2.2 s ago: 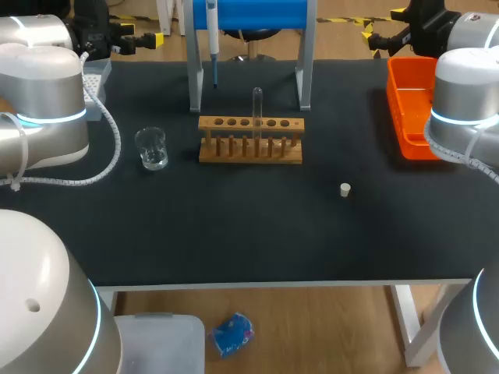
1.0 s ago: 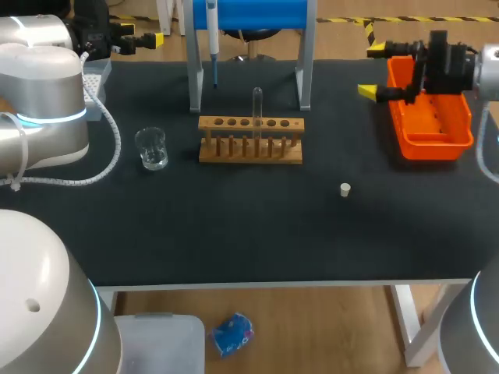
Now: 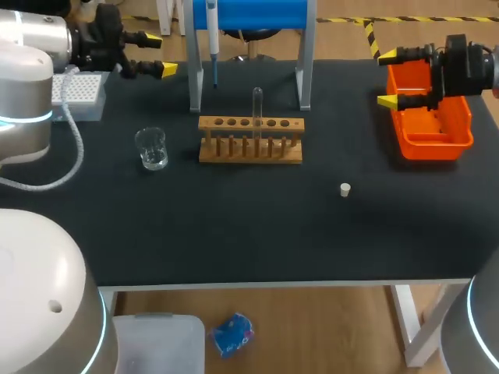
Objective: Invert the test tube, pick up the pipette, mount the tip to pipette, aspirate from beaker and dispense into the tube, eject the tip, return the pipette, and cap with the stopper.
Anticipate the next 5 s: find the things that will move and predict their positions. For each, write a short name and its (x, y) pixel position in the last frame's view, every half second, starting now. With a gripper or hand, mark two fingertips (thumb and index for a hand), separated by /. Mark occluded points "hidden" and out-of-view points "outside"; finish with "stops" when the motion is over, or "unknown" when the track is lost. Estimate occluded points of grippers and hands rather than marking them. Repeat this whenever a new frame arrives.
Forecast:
robot's left gripper: (162, 44)/(175, 66) (168, 45)/(176, 69) (176, 55)/(182, 82) (180, 64)/(186, 92) stops
robot's right gripper: (374, 98)/(374, 64) (374, 98)/(374, 64) (373, 99)/(373, 64) (362, 115)/(356, 79) (332, 123)/(326, 90) (328, 124)/(323, 91) (307, 125)/(302, 95) (279, 122)/(275, 92) (262, 118)/(259, 91) (251, 117)/(249, 91) (249, 109)/(248, 100)

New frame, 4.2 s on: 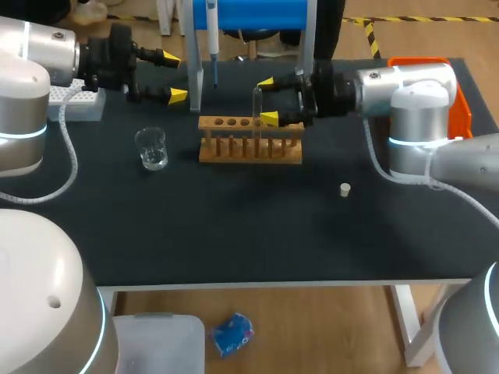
clear glass test tube: (257, 121) (257, 120) (257, 120) (257, 119) (257, 111) (258, 104) (260, 96) (263, 92) stops
robot's right gripper: (257, 117)/(254, 90) (250, 113)/(248, 93) (248, 108)/(248, 102) (249, 105)/(248, 100) (249, 98)/(248, 92) (248, 89)/(248, 83) (252, 79)/(252, 73) (253, 72)/(253, 67) (256, 71)/(256, 67) (255, 62)/(255, 64) (255, 63)/(256, 68)

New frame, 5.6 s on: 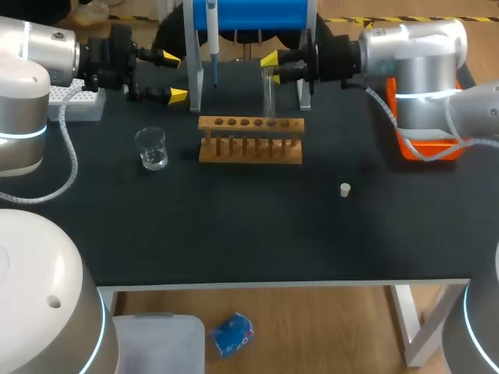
human hand on the left: outside outside outside outside outside outside outside (231, 34)/(227, 40) (222, 32)/(219, 38) stops
robot's left gripper: (180, 64)/(186, 92) (180, 64)/(186, 92) (184, 39)/(190, 76) (195, 38)/(200, 83) (200, 45)/(204, 90) (216, 48)/(216, 91) (227, 55)/(225, 95) (239, 66)/(238, 103) (253, 79)/(251, 116) (269, 82)/(267, 118) (276, 85)/(274, 119)

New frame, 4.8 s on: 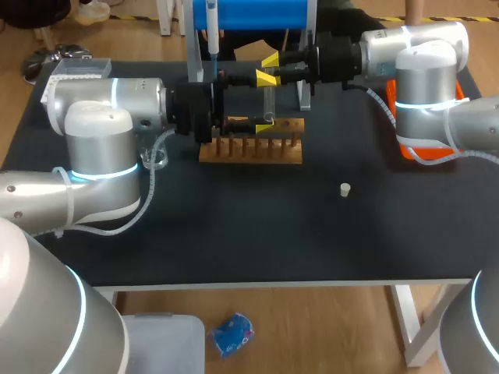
robot's left gripper: (276, 86)/(274, 121) (277, 94)/(275, 113) (281, 97)/(279, 112) (281, 101)/(280, 109) (280, 100)/(279, 108) stops
robot's right gripper: (259, 66)/(260, 74) (259, 66)/(260, 74) (259, 66)/(260, 74) (259, 65)/(260, 73) (258, 57)/(261, 82) (264, 45)/(267, 79) (285, 49)/(286, 80) (286, 57)/(287, 81) (295, 77)/(296, 82) (295, 77)/(296, 81) (306, 98)/(306, 82)

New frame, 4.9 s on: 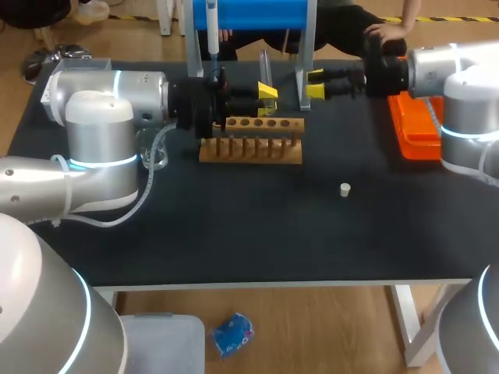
human hand on the right: (364, 31)/(369, 36) (363, 32)/(365, 42) stops
robot's left gripper: (278, 98)/(277, 106) (278, 98)/(277, 106) (278, 98)/(277, 106) (275, 93)/(275, 103) (276, 89)/(276, 99) (272, 80)/(271, 90) (272, 81)/(272, 91) (272, 70)/(271, 79) (273, 66)/(273, 75) (276, 61)/(276, 68) (277, 60)/(277, 67)
robot's right gripper: (304, 91)/(304, 79) (306, 104)/(306, 80) (310, 112)/(310, 86) stops

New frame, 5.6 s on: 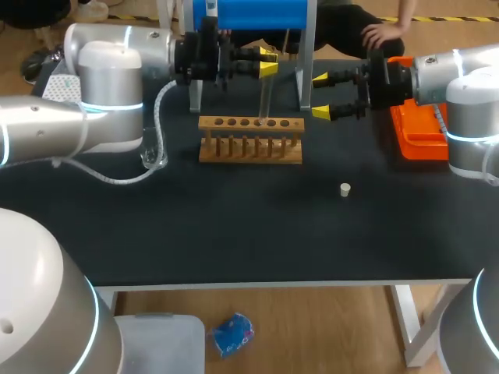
clear glass test tube: (267, 89) (267, 88) (267, 87) (264, 85) (262, 86) (261, 88) (260, 90) (260, 94) (260, 98) (260, 102) (260, 105)
robot's left gripper: (278, 58)/(278, 65) (279, 56)/(279, 63) (278, 55)/(278, 61) (273, 55)/(273, 61) (271, 56)/(271, 61) (269, 58)/(270, 64) (268, 61)/(269, 67) (268, 65)/(268, 71) (268, 69)/(269, 75) (272, 75)/(272, 81) (270, 79)/(271, 85)

